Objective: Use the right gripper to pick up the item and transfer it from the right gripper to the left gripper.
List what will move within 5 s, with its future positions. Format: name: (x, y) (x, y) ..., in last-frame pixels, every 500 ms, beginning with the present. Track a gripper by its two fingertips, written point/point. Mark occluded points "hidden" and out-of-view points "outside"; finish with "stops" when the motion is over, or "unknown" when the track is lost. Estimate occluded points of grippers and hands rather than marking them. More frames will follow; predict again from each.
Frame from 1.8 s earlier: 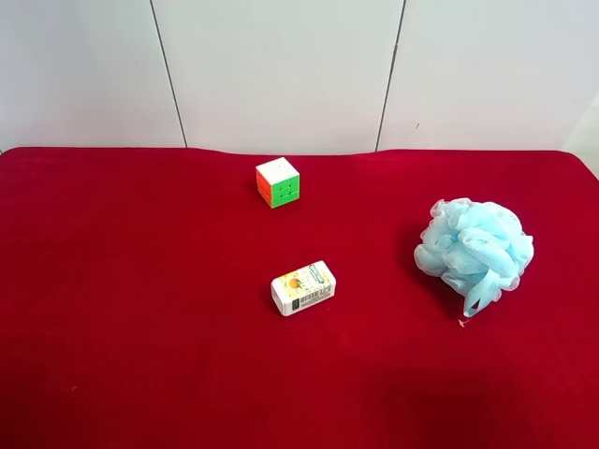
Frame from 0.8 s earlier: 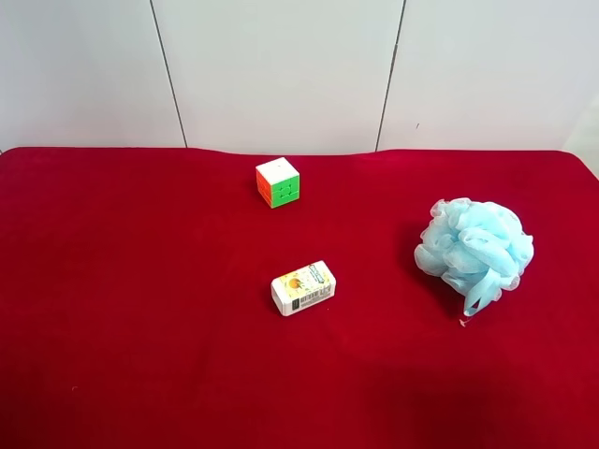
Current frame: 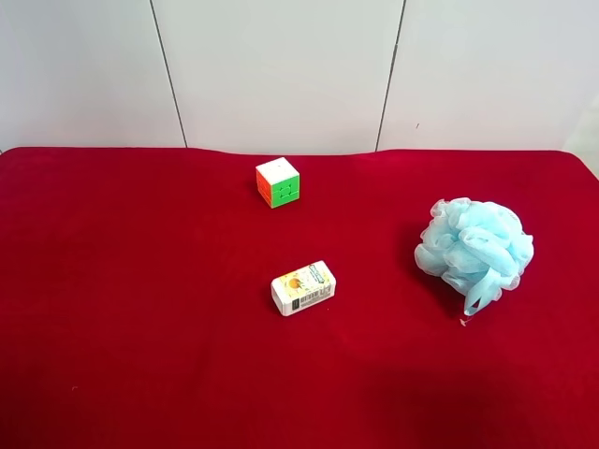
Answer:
light blue mesh bath sponge: (474, 249) (474, 249) (474, 249) (472, 248) (471, 247) (453, 239) (410, 217) (332, 168) (268, 137) (254, 142) (243, 140)
right gripper: outside outside (516, 207)/(513, 195) (499, 224)/(490, 208) (483, 241)/(467, 221) (456, 244)/(439, 224) (413, 223)/(405, 211) (350, 181)/(349, 169) (298, 160)/(299, 148) (288, 166)/(288, 155) (281, 167)/(281, 156)

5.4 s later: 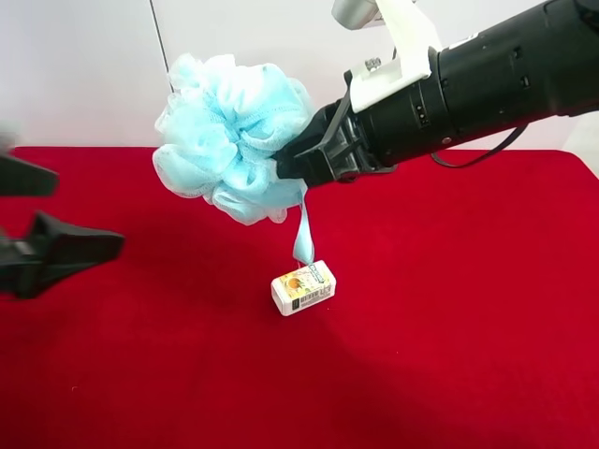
light blue mesh bath sponge: (234, 139) (229, 140) (234, 142) (243, 137) (250, 134) (254, 137) (258, 141) (259, 144) (259, 148) (260, 158) (223, 167)
left gripper: (122, 245)/(57, 181) (213, 208)/(150, 140) (263, 209)/(204, 142) (245, 179)/(220, 149) (235, 162)/(230, 154) (236, 164)/(230, 156) (236, 166)/(230, 157) (236, 168)/(230, 159) (236, 171)/(230, 163) (235, 183)/(229, 175) (204, 191)/(201, 182)
right gripper: (275, 168)/(274, 157) (271, 170)/(270, 159) (270, 171)/(269, 160) (270, 170)/(269, 159) (254, 181)/(274, 145) (241, 212)/(290, 128) (325, 234)/(382, 144) (458, 279)/(512, 202) (572, 398)/(597, 327) outside outside

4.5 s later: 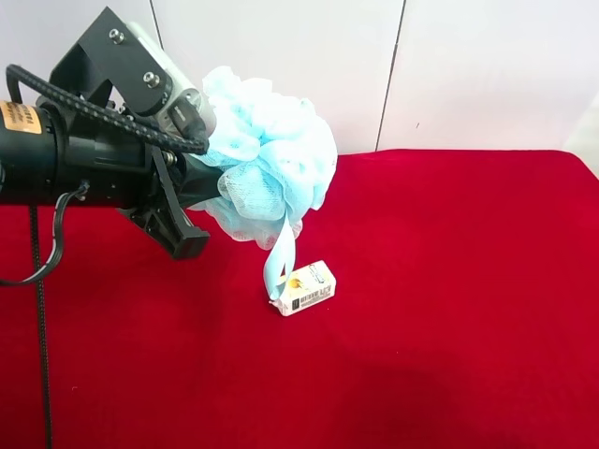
light blue mesh bath sponge: (260, 158) (221, 167) (180, 175) (175, 127) (199, 172) (206, 188) (208, 194) stops
left gripper: (235, 183)/(229, 175) (202, 192)/(200, 183) (167, 198)/(167, 189) (163, 140)/(165, 130) (192, 177)/(196, 167) (207, 188)/(205, 167) (217, 190)/(209, 156) (214, 188)/(205, 149) (162, 220)/(108, 136) (110, 253)/(11, 123) outside

